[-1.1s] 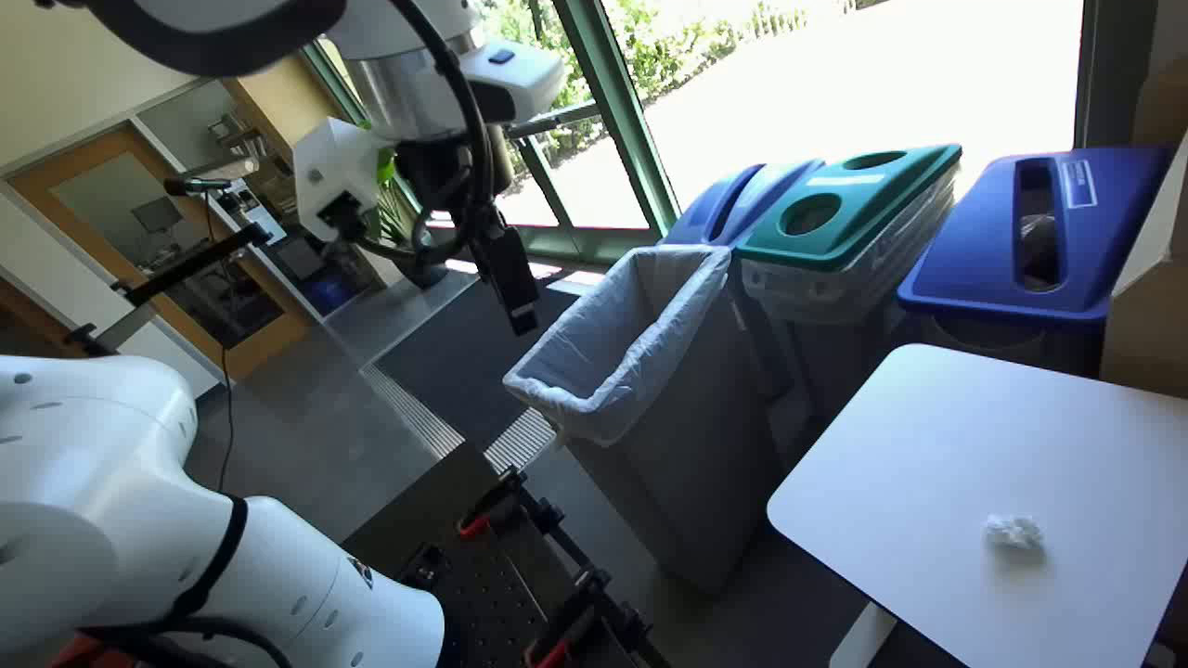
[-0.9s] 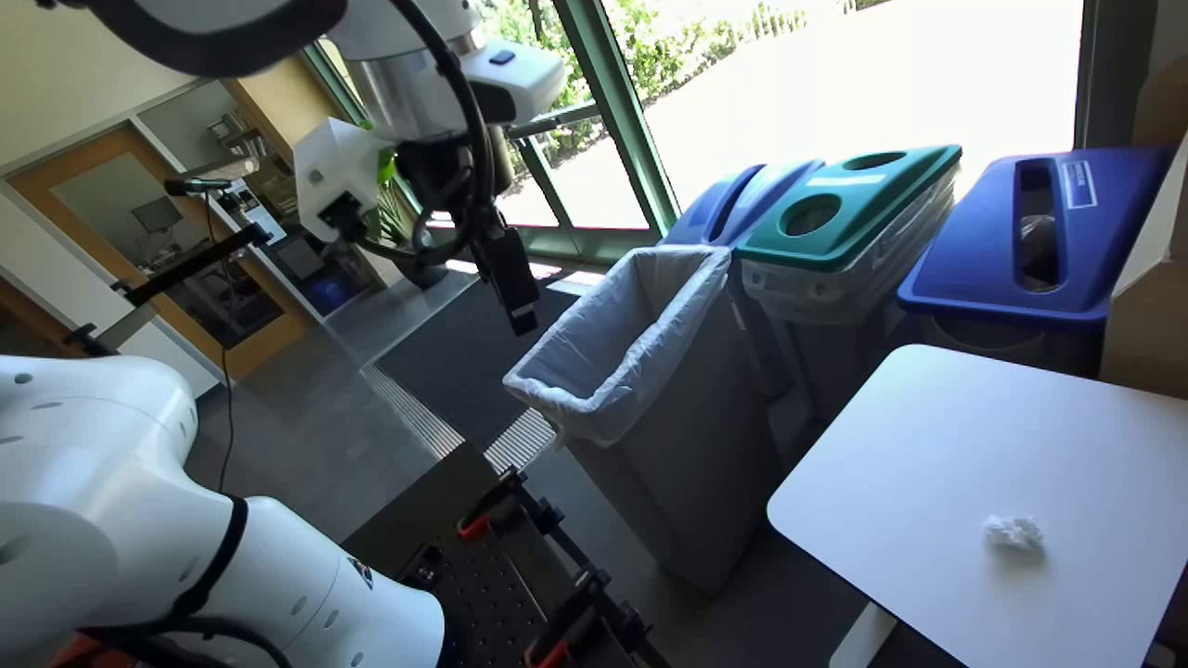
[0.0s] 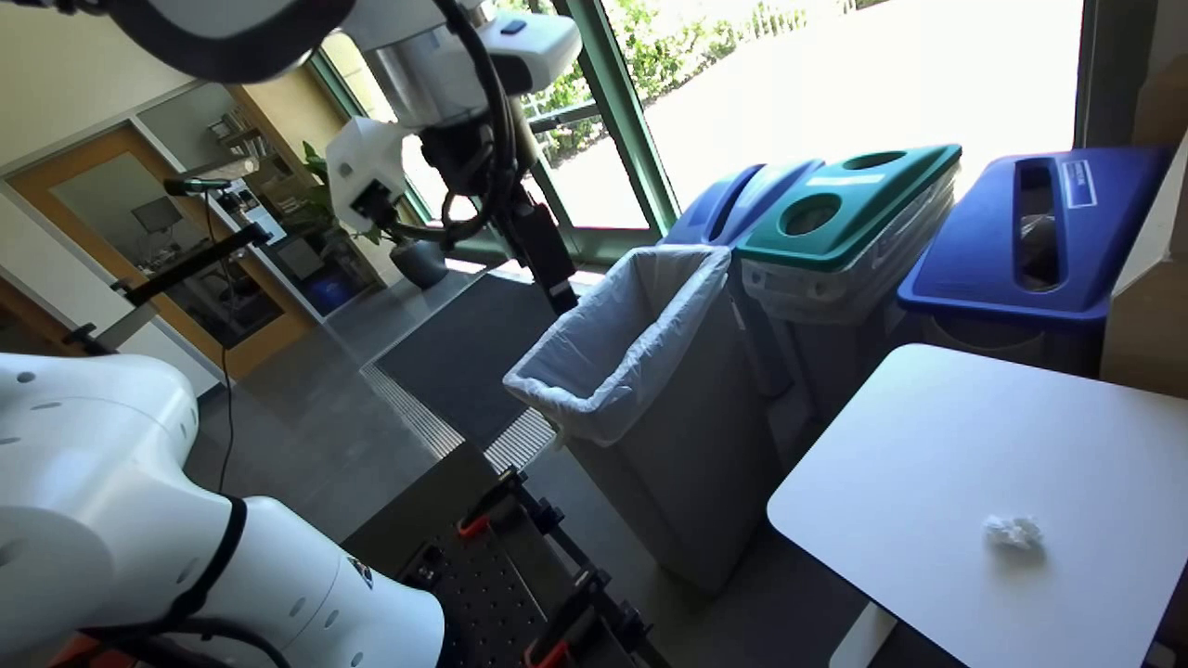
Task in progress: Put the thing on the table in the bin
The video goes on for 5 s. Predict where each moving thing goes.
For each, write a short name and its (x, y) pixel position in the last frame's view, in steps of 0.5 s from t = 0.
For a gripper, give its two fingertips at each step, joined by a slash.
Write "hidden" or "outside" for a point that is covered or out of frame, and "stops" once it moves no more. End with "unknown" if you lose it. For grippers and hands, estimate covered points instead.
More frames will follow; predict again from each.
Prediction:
gripper: (568, 306)/(532, 264) (701, 283)/(661, 249) (827, 379)/(784, 325) (865, 419)/(820, 355) (859, 444)/(820, 378) (885, 474)/(854, 411) (926, 511)/(901, 447) (1001, 541)/(967, 473) (1029, 540)/(991, 472) (1032, 544)/(995, 477) (1029, 540)/(1008, 500)

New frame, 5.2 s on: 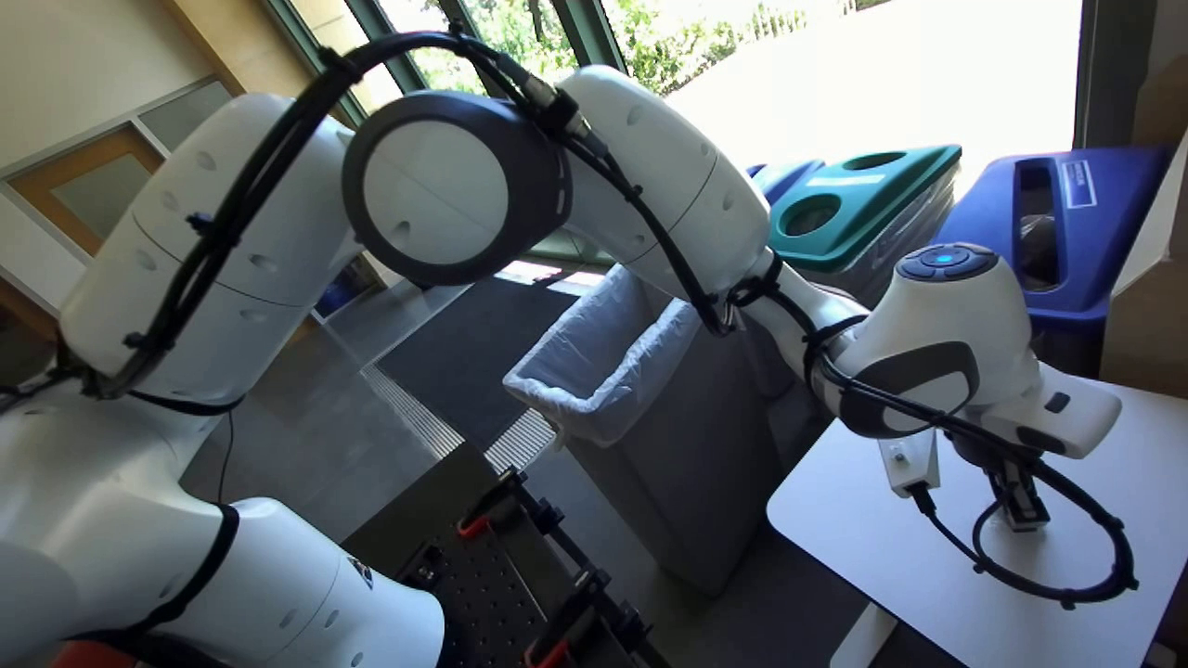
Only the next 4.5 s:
crumpled white tissue: (1015, 533) (975, 455) (894, 368) (761, 300) (666, 289) (626, 294) (619, 295) (613, 289) hidden hidden
gripper: (1027, 530)/(1015, 508) (1010, 493)/(1008, 489) (911, 356)/(908, 354) (761, 286)/(758, 285) (663, 280)/(661, 280) (622, 293)/(620, 292) (621, 289)/(619, 289) (617, 281)/(600, 281) (627, 270)/(587, 272) unknown

